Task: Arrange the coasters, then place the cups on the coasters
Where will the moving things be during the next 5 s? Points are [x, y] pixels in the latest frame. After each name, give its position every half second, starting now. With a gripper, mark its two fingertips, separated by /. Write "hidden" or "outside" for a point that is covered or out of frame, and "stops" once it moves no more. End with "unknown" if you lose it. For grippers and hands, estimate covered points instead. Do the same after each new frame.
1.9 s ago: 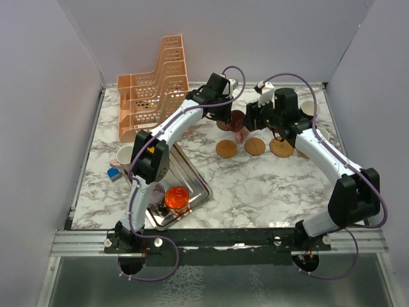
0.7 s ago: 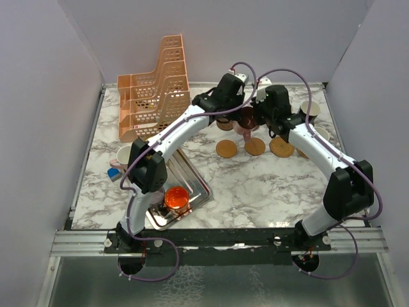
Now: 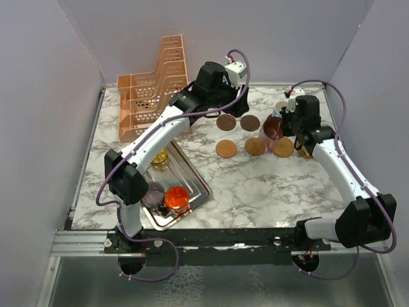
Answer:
pink mug: [270, 133] [280, 139] [281, 139] [282, 139] [284, 138] [285, 138] stops
robot's left gripper: [237, 101]/[248, 109] [235, 102]/[247, 110] [233, 101]/[248, 111] [230, 101]/[247, 113] [229, 101]/[247, 113] [229, 101]/[247, 113] [229, 101]/[247, 114] [230, 102]/[247, 114] [228, 102]/[246, 114] [226, 102]/[243, 114] [208, 99]/[224, 115]
robot's right gripper: [283, 126]/[285, 125] [292, 134]/[294, 134] [293, 134]/[295, 134] [295, 136]/[298, 136] [297, 135]/[300, 136] [298, 135]/[300, 135] [299, 135]/[301, 136] [299, 135]/[301, 136] [296, 132]/[302, 134] [295, 127]/[307, 130] [291, 110]/[308, 110]

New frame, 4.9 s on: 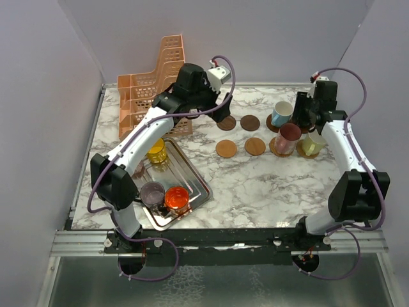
yellow glass mug: [155, 150] [155, 150] [155, 150] [155, 150] [155, 150] [158, 153] [170, 160] [172, 163] [173, 162] [176, 154] [199, 134]
robot's left gripper: [213, 99]/[229, 113] [173, 113]/[187, 130] [146, 123]/[155, 140] [150, 133]/[153, 144] [151, 137]/[154, 143] [156, 142]/[156, 144] [170, 148]/[171, 151] [175, 147]/[176, 154] [174, 151]/[174, 153] [173, 149]/[173, 150] [190, 130]/[190, 131]
robot's right gripper: [295, 113]/[308, 115] [282, 104]/[302, 99] [276, 111]/[294, 104] [275, 113]/[294, 106] [275, 114]/[293, 107] [275, 115]/[293, 108] [275, 116]/[293, 109] [275, 116]/[293, 109] [275, 118]/[292, 111] [275, 118]/[292, 111] [275, 107]/[294, 100]

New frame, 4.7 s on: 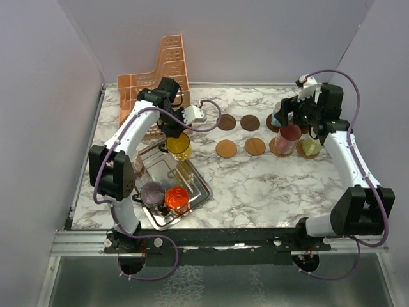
yellow glass mug: [179, 146] [212, 125] [225, 112] [233, 104] [237, 106] [239, 111] [243, 117] [247, 116] [248, 112] [248, 117] [249, 117]
robot's left gripper: [178, 136]/[179, 137] [207, 116]/[208, 117] [223, 104]/[224, 104] [224, 102]/[225, 102] [227, 105]/[228, 105] [228, 108]/[229, 108] [228, 107]/[236, 108] [217, 102]/[231, 106] [213, 100]/[229, 106] stops
robot's right gripper: [276, 115]/[294, 108] [266, 102]/[283, 94] [254, 104]/[268, 96] [238, 111]/[250, 105] [242, 103]/[250, 101] [247, 106]/[251, 105] [251, 115]/[252, 115] [258, 115]/[259, 115] [258, 108]/[260, 107] [259, 115]/[260, 115] [262, 113]/[264, 113]

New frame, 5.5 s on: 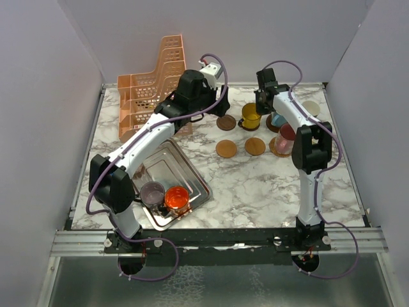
robot's left gripper: [212, 99]/[229, 106] [212, 99]/[229, 106] [212, 100]/[229, 106] [213, 100]/[230, 107] [213, 100]/[230, 107] [213, 101]/[230, 108] [213, 101]/[229, 109] [206, 102]/[220, 114] [177, 123]/[187, 141] [180, 172]/[183, 188] [179, 182]/[180, 193]
robot's right gripper: [261, 114]/[262, 114] [261, 113]/[262, 113] [261, 112]/[263, 112] [259, 113]/[261, 112] [259, 113]/[261, 112] [259, 113]/[262, 112] [258, 111]/[263, 110] [257, 99]/[269, 96] [255, 109]/[269, 100] [252, 119]/[265, 108] [253, 120]/[266, 109]

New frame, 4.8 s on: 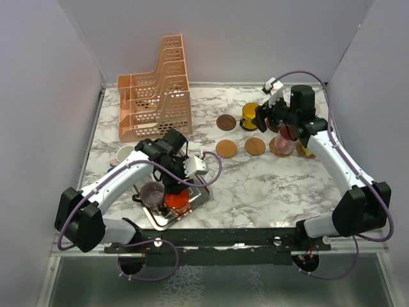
orange glass mug: [176, 200] [177, 199] [179, 199] [182, 197] [197, 173] [218, 142] [234, 122] [242, 118] [244, 122] [249, 132] [254, 134]
robot's left gripper: [178, 180]/[179, 194] [180, 183]/[181, 191] [181, 185]/[182, 189] [182, 185]/[182, 186] [194, 163]/[195, 164] [216, 127]/[216, 128] [227, 111]/[228, 111] [233, 109]/[234, 109] [238, 108]/[239, 109] [233, 105]/[242, 114] [226, 102]/[237, 112]
robot's right gripper: [252, 120]/[265, 109] [253, 120]/[266, 109] [253, 120]/[266, 109] [253, 120]/[266, 109] [253, 120]/[267, 109] [249, 121]/[261, 112] [245, 109]/[256, 103] [247, 112]/[253, 110] [253, 114]/[255, 114] [258, 129]/[260, 129] [267, 130]/[270, 130]

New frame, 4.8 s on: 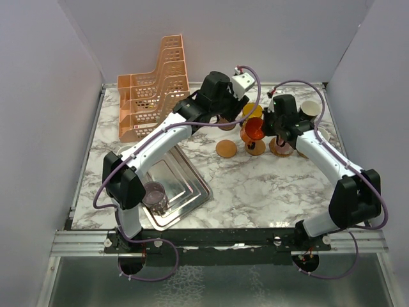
orange glass mug: [252, 131] [255, 137] [255, 138] [255, 138] stops
robot's left gripper: [231, 102]/[240, 111] [222, 101]/[234, 113] [220, 100]/[232, 113] [220, 100]/[232, 113] [219, 100]/[231, 113] [219, 100]/[231, 113] [219, 100]/[231, 113] [219, 100]/[231, 113] [219, 100]/[231, 113] [219, 101]/[231, 114] [213, 101]/[225, 116]
robot's right gripper: [264, 128]/[266, 127] [267, 134]/[269, 134] [266, 136]/[268, 136] [266, 137]/[268, 137] [267, 138]/[269, 138] [267, 138]/[270, 139] [268, 140]/[270, 140] [267, 139]/[270, 139] [265, 138]/[271, 139] [265, 131]/[272, 132] [270, 117]/[276, 118]

